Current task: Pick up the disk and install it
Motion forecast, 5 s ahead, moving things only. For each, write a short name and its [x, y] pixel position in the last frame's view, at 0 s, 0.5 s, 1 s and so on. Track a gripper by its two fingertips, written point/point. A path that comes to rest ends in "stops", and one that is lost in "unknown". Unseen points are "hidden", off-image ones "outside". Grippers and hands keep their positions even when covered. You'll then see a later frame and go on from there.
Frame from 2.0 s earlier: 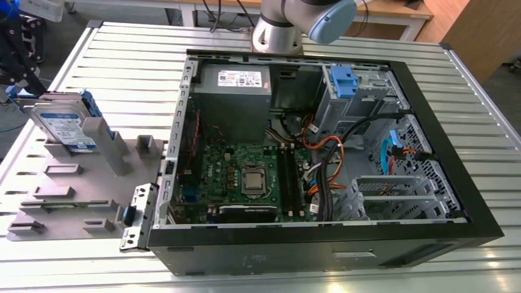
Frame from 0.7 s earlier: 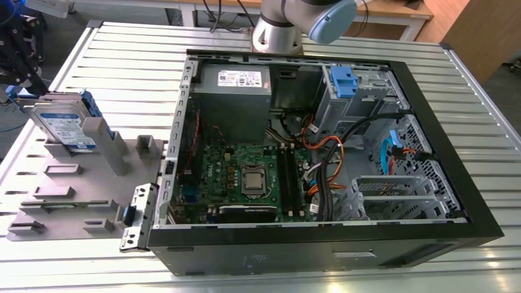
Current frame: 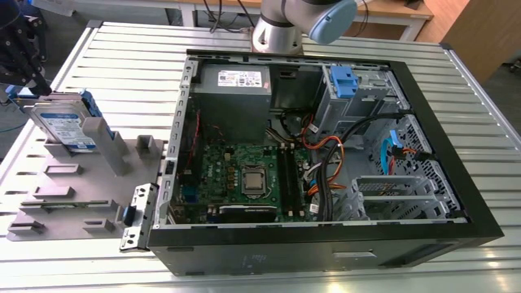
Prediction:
gripper: [45, 95]/[44, 95] [47, 95]/[47, 95] [48, 95]/[48, 95] [49, 94]/[49, 95] [49, 94]/[49, 95] [49, 94]/[49, 95] [50, 93]/[47, 97] [54, 87]/[44, 102] [55, 83]/[40, 105] [57, 79]/[37, 107] [57, 81]/[38, 109]

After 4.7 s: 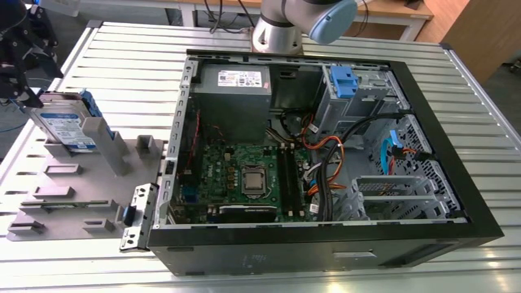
gripper: [57, 80]/[37, 107] [57, 82]/[39, 110] [59, 86]/[41, 113] [60, 90]/[44, 117] [62, 94]/[47, 121] [63, 95]/[49, 122] [63, 95]/[49, 122] [63, 97]/[50, 122] stops

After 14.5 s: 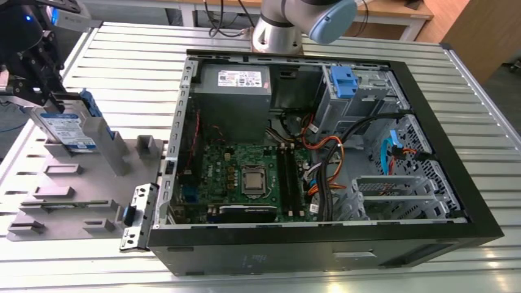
hard disk in blue caddy: [71, 124] [71, 123] [71, 123] [71, 123] [71, 122] [70, 121] [68, 118] [65, 114] [60, 108] [54, 100] [48, 91]
gripper: [64, 101]/[57, 114] [64, 102]/[58, 113] [64, 102]/[58, 113] [62, 100]/[57, 112] [62, 100]/[57, 111] [62, 100]/[56, 111] [60, 97]/[54, 108] [56, 92]/[50, 103] [51, 84]/[45, 96] [45, 76]/[38, 87] [38, 66]/[31, 77]

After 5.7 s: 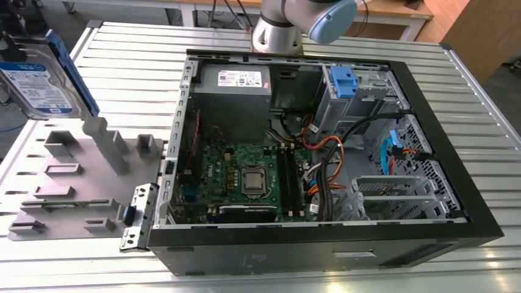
hard disk in blue caddy: [39, 79] [32, 68] [25, 57] [19, 47] [16, 42] [17, 41] [17, 41] [23, 41] [31, 42] [41, 42] [50, 43]
gripper: [27, 50]/[18, 61] [18, 37]/[8, 48] [7, 22]/outside outside outside outside outside [1, 2]/outside [12, 2]/[2, 13] [24, 3]/[14, 14] [37, 4]/[28, 15]

